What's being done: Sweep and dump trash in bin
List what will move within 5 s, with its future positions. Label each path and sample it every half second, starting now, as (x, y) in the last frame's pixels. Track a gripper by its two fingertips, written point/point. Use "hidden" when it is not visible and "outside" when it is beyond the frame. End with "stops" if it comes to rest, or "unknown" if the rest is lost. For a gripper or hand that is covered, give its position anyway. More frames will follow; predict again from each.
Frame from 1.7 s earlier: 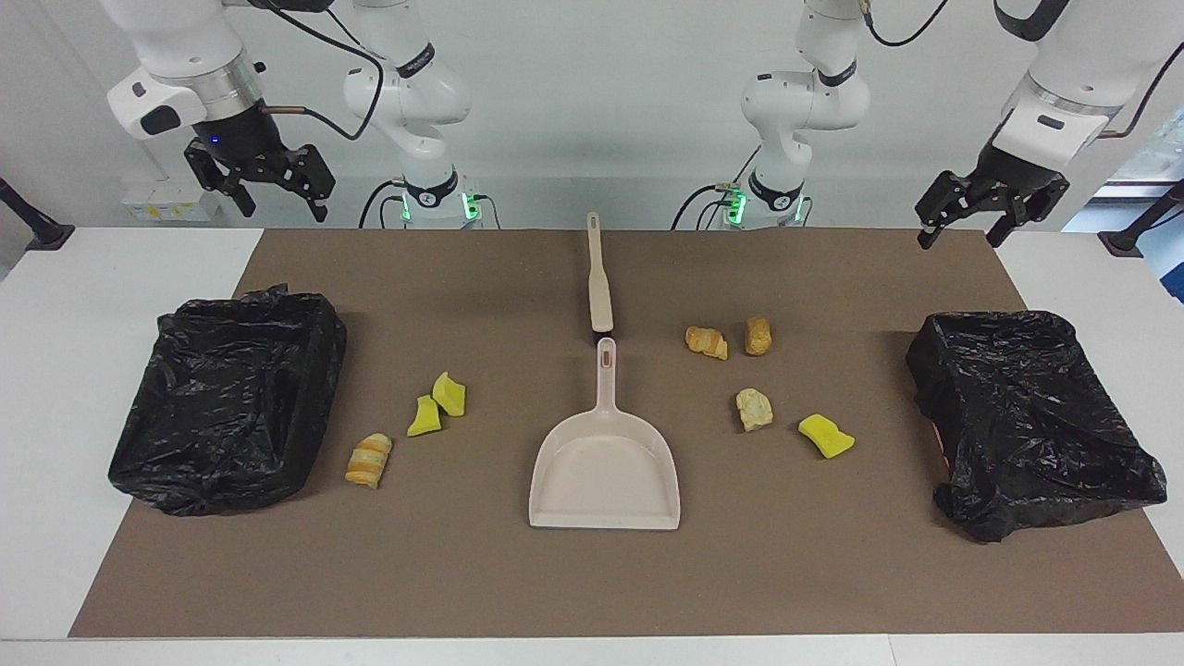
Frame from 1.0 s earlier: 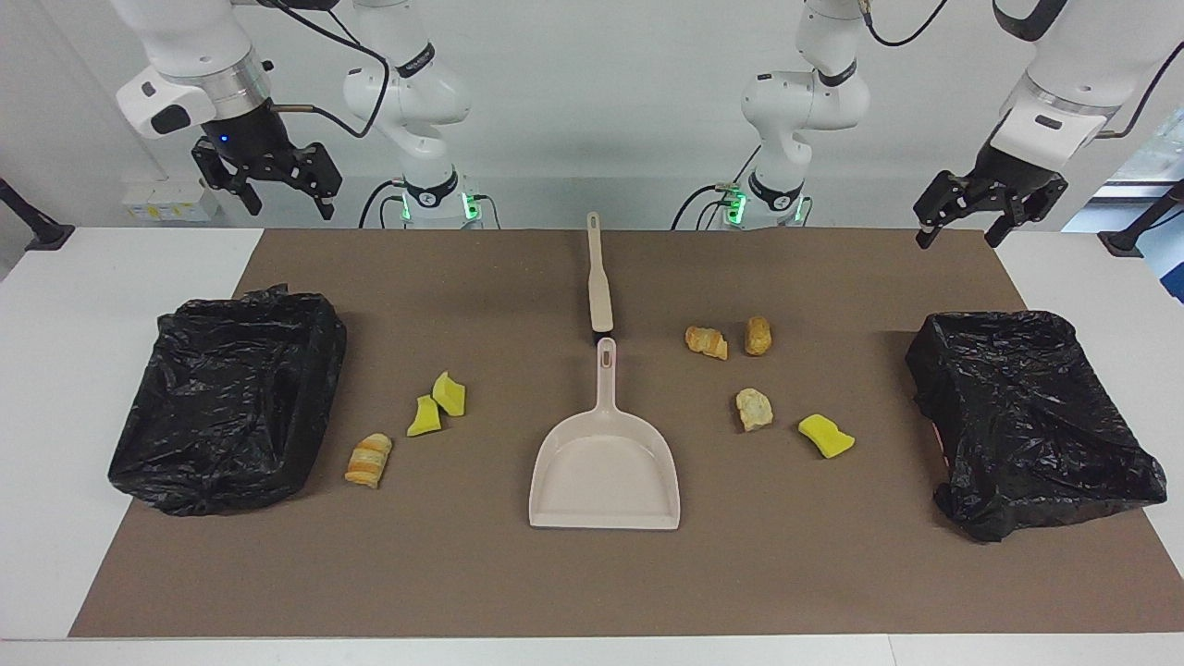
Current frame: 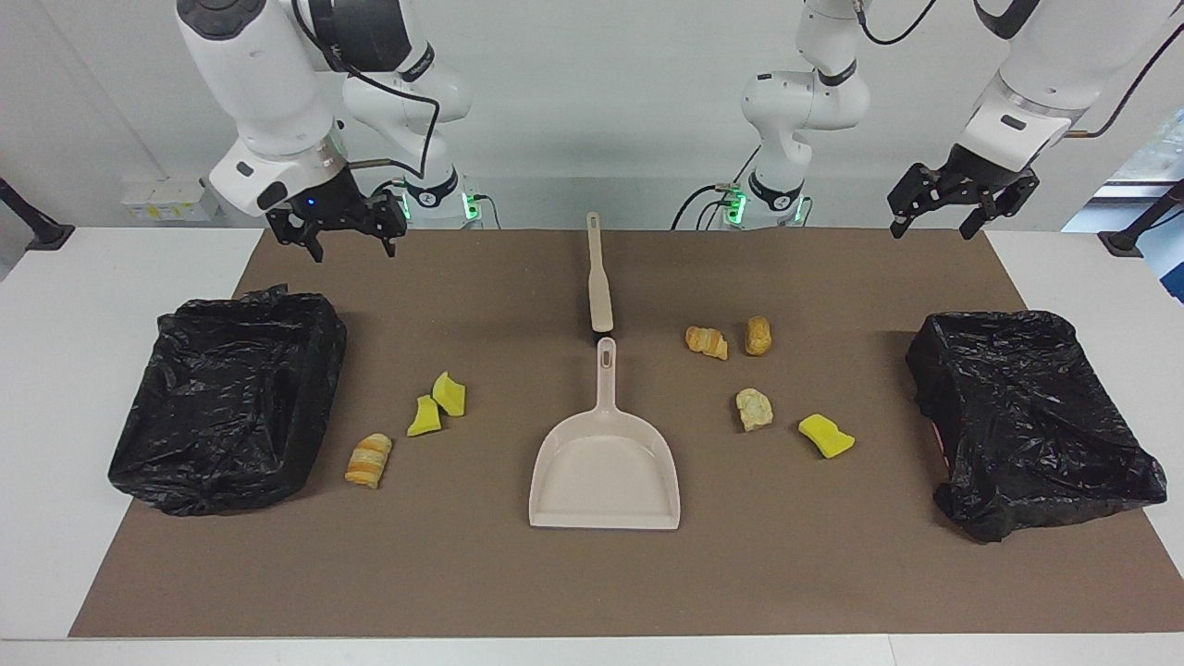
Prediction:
beige dustpan: (605, 462) (605, 462) (605, 462) (605, 462) (605, 462) (605, 462) (598, 458) (572, 430) (537, 399) (508, 385) (505, 381)
robot's left gripper: (900, 233)/(964, 233) (902, 224)/(967, 225) (899, 223)/(964, 224) (887, 221)/(951, 223) (864, 218)/(928, 222) (821, 213)/(884, 221) (770, 204)/(828, 216) (687, 216)/(741, 224) (627, 220)/(675, 225) (575, 229)/(619, 232) (574, 244)/(609, 247)
robot's right gripper: (326, 261)/(392, 256) (436, 335)/(497, 327) (546, 369)/(604, 365) (593, 392)/(646, 393) (585, 390)/(632, 391) (601, 379)/(619, 380) (572, 374)/(590, 372) (527, 347)/(545, 341) (460, 328)/(474, 316) (415, 351)/(425, 337) (421, 349)/(428, 335)

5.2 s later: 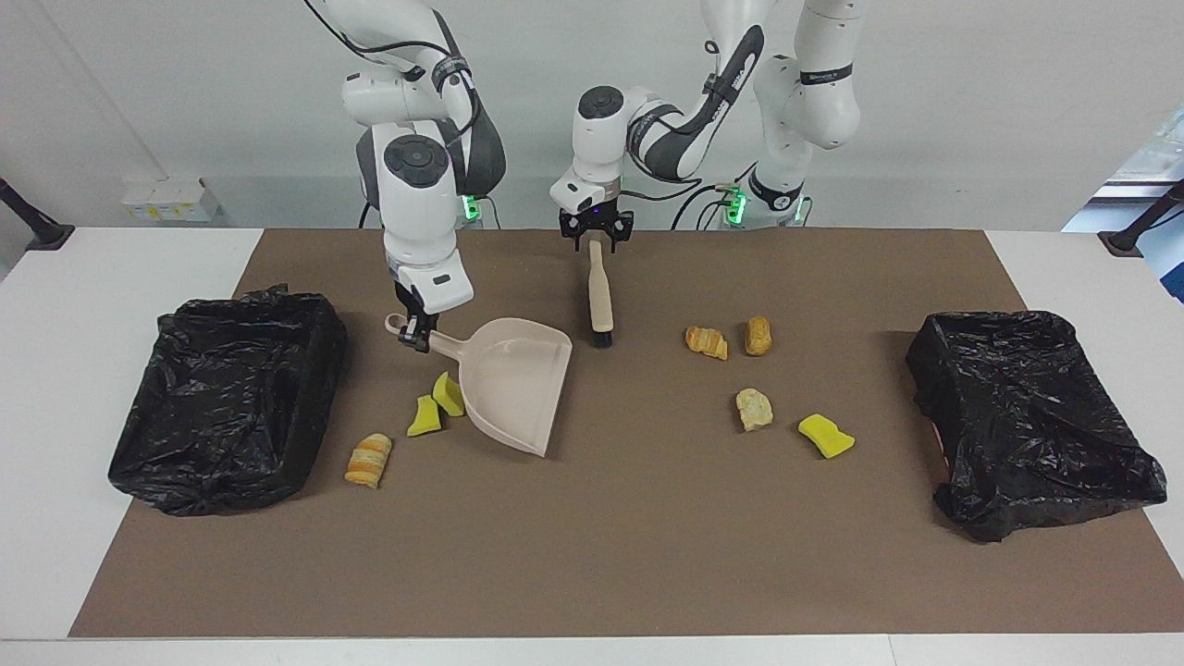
beige dustpan: (507, 379) (510, 378) (514, 375) (523, 372) (543, 360) (561, 358) (567, 360) (575, 363) stops
beige hand brush: (599, 285) (599, 285) (604, 291) (655, 303) (759, 333) (846, 384) (862, 409) (791, 401) (712, 377) (653, 339) (702, 303)
pale bread chunk: (753, 409) (753, 409) (753, 409) (753, 409) (753, 409) (753, 409) (753, 409) (734, 401) (685, 378) (633, 344) (636, 346)
long yellow sponge piece: (825, 435) (825, 435) (825, 435) (825, 435) (825, 435) (825, 435) (821, 435) (759, 428) (680, 416) (635, 392) (618, 396)
robot's left gripper: (576, 248)/(608, 250) (581, 256)/(601, 257) (589, 255)/(605, 255) (641, 259)/(654, 259) (739, 286)/(753, 284) (830, 337)/(843, 335) (845, 369)/(858, 366) (776, 359)/(790, 359) (709, 331)/(721, 333) (653, 295)/(666, 297) (694, 253)/(707, 253)
robot's right gripper: (422, 350)/(429, 336) (424, 350)/(430, 336) (429, 350)/(435, 335) (441, 347)/(446, 333) (456, 344)/(459, 330) (484, 343)/(486, 329) (490, 350)/(492, 336) (501, 359)/(502, 345) stops

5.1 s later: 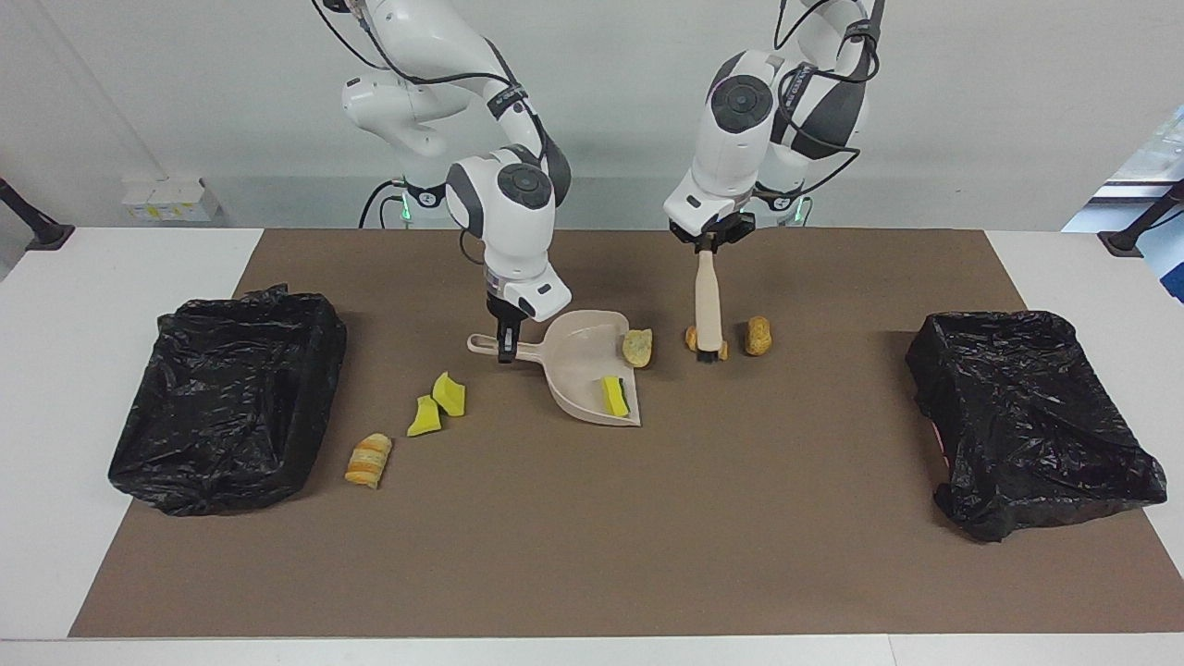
beige dustpan: (583, 364) (585, 364) (592, 362) (596, 361) (607, 361) (606, 362) (591, 368) (542, 363) (447, 343) (327, 325) (216, 321)
beige hand brush: (707, 300) (787, 302) (790, 304) (730, 310) (657, 304) (636, 311) (644, 288) (641, 261) (625, 243) stops
striped bread piece: (707, 342) (707, 342) (706, 342) (690, 341) (612, 337) (598, 345) (584, 349) (535, 343) (442, 323) (328, 306) (229, 303)
golden brown bread roll: (758, 335) (758, 335) (756, 335) (721, 339) (643, 341) (624, 356) (614, 360) (567, 354) (477, 334) (362, 317) (261, 321)
pale bread chunk: (636, 346) (642, 350) (648, 348) (645, 350) (618, 363) (598, 378) (584, 383) (535, 379) (441, 362) (321, 345) (212, 342)
long yellow sponge piece: (616, 396) (615, 396) (622, 392) (626, 391) (627, 392) (625, 397) (611, 403) (562, 400) (469, 382) (348, 366) (233, 365)
robot's left gripper: (700, 250)/(713, 250) (761, 255)/(774, 251) (757, 269)/(768, 263) (696, 276)/(706, 272) (637, 266)/(648, 265) (619, 271)/(631, 271) (641, 241)/(653, 240) (630, 217)/(642, 217) (610, 208)/(622, 208) (607, 215)/(618, 215) (606, 217)/(617, 217)
robot's right gripper: (505, 362)/(505, 348) (505, 362)/(506, 348) (515, 359)/(515, 345) (517, 358)/(517, 345) (529, 360)/(530, 347) (530, 360)/(531, 347) (519, 366)/(521, 352) (457, 363)/(458, 347) (350, 352)/(351, 335) (204, 324)/(207, 307) (72, 307)/(79, 291)

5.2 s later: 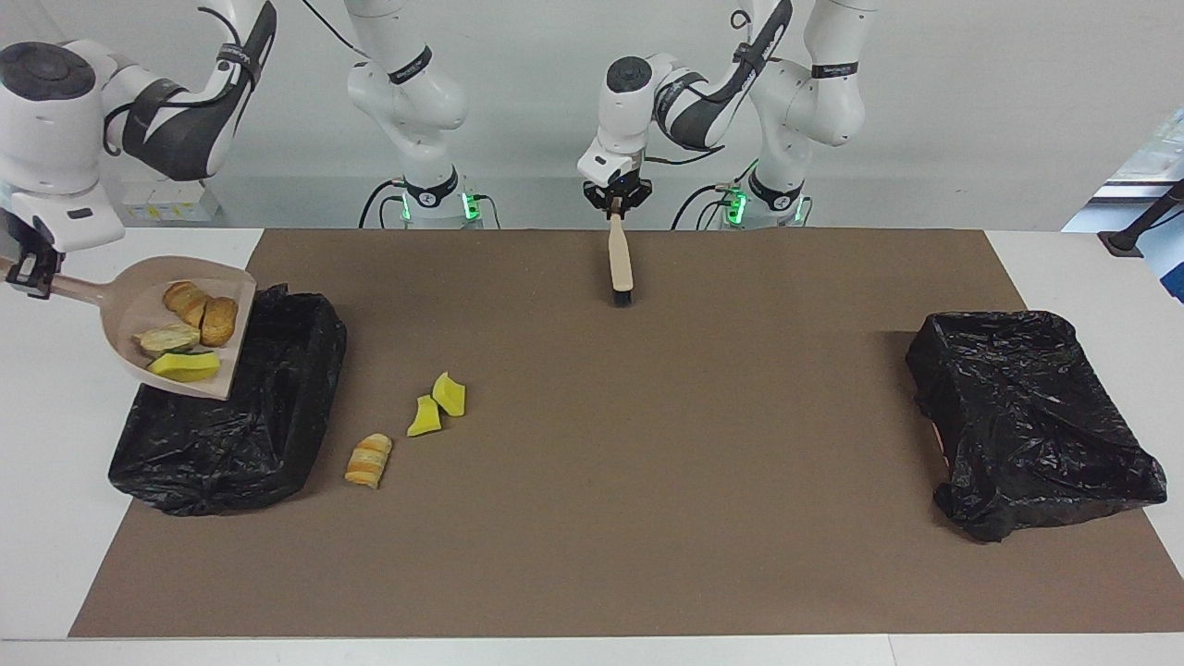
beige dustpan: (168, 320) (141, 324) (114, 333) (100, 327) (100, 306) (142, 316) (223, 333) (312, 360) (405, 397) (489, 428) (562, 444)
striped bread piece: (187, 302) (209, 319) (239, 369) (240, 372) (240, 372) (240, 372) (240, 372) hidden (240, 372) stops
golden brown bread roll: (218, 322) (262, 350) (275, 353) (276, 353) (276, 353) (276, 353) (276, 353) hidden (272, 353) stops
pale bread chunk: (166, 340) (191, 347) (270, 325) (274, 324) (274, 324) (274, 324) (274, 324) hidden (274, 324) stops
long yellow sponge piece: (185, 364) (161, 371) (159, 361) (152, 352) (171, 328) (227, 338) (266, 348) hidden (290, 361) stops
robot's left gripper: (606, 217)/(617, 217) (606, 217)/(617, 217) (605, 219)/(620, 218) (602, 223)/(629, 221) (633, 244)/(680, 242) (703, 242)/(759, 243) (802, 203)/(867, 205) (858, 203)/(926, 206) (880, 204)/(949, 208) (894, 206)/(962, 207) (898, 206)/(966, 207)
robot's right gripper: (39, 294)/(48, 278) (6, 280)/(18, 264) outside outside outside outside/(5, 253) (87, 295)/(100, 279) (206, 302)/(225, 289) (363, 305)/(384, 299) (476, 339)/(496, 337) (560, 361)/(577, 361)

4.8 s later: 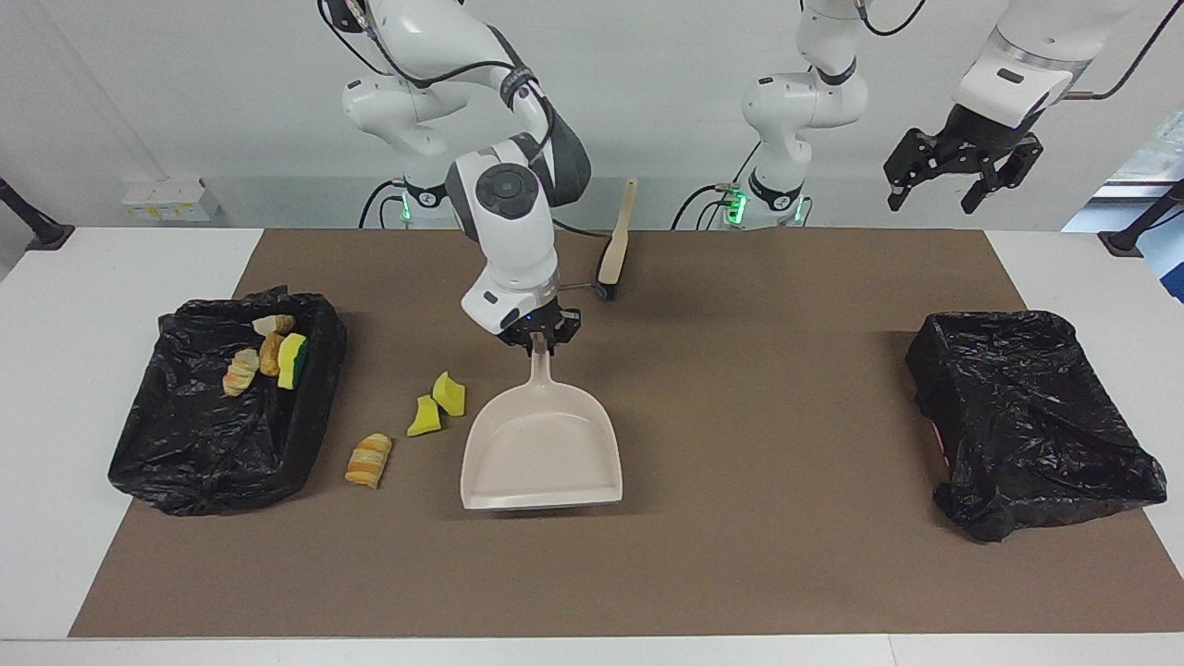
beige dustpan: (540, 442) (596, 446) stops
beige hand brush: (614, 248) hidden hidden (614, 248) (614, 248) (614, 248) (614, 248) (614, 248) (601, 247) (579, 245) (523, 256)
robot's left gripper: (898, 206)/(966, 207) (908, 205)/(975, 206) (916, 202)/(985, 205) (927, 202)/(995, 204) (931, 203)/(998, 204) (900, 208)/(969, 213) (759, 259)/(821, 269) (670, 283)/(727, 292) (592, 325)/(643, 333) (573, 340)/(623, 347) (573, 346)/(622, 353)
robot's right gripper: (534, 355)/(552, 354) (588, 365)/(609, 365) (573, 342)/(625, 342) (581, 281)/(631, 283) (594, 234)/(640, 236) (601, 218)/(644, 221) (605, 212)/(646, 217) (613, 221)/(642, 224) (619, 223)/(630, 225) (589, 216)/(600, 219) (539, 218)/(549, 223)

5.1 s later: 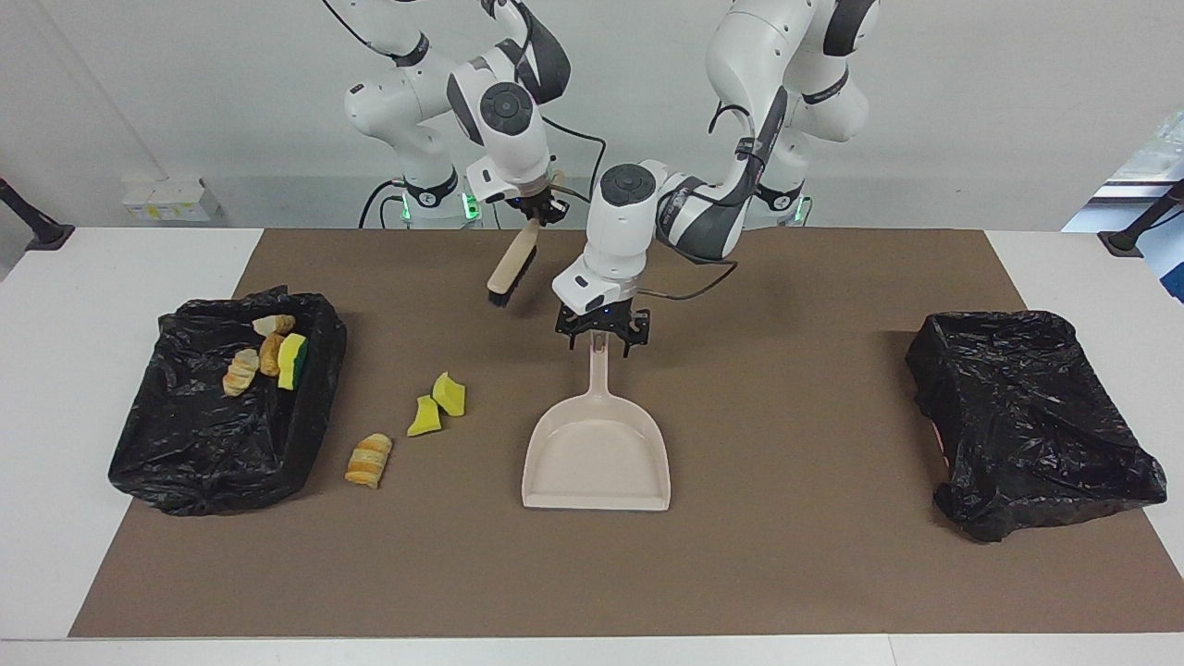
beige dustpan: (596, 446) (596, 446) (589, 451) (603, 430) (602, 406) (584, 379) (575, 364) (579, 361) stops
beige hand brush: (516, 257) (441, 271) (353, 284) (321, 332) (324, 384) (343, 416) (396, 413) (428, 393) (403, 401) (433, 392) (505, 368)
striped bread piece: (368, 461) (368, 461) (368, 461) (368, 461) (369, 461) (372, 461) (387, 459) (440, 431) (443, 432) (455, 424) (527, 398)
small yellow sponge piece: (426, 418) (426, 418) (426, 418) (426, 418) (426, 418) (426, 418) (427, 416) (464, 392) (465, 392) (468, 390) (531, 366)
small yellow sponge piece: (450, 394) (450, 394) (450, 394) (450, 394) (450, 394) (450, 394) (450, 394) (470, 368) (470, 368) (470, 366) (520, 344)
robot's left gripper: (573, 347)/(622, 354) (578, 360)/(607, 364) (595, 366)/(613, 369) (650, 347)/(665, 355) (668, 344)/(679, 356) (652, 326)/(660, 339) (644, 314)/(651, 327) (647, 310)/(655, 323) stops
robot's right gripper: (532, 219)/(543, 223) (450, 229)/(463, 231) (348, 251)/(362, 251) (304, 292)/(320, 290) (307, 352)/(323, 349) (325, 378)/(341, 375) (377, 374)/(392, 371) (410, 351)/(424, 348) (385, 362)/(400, 359) (419, 356)/(433, 354) (497, 330)/(510, 328)

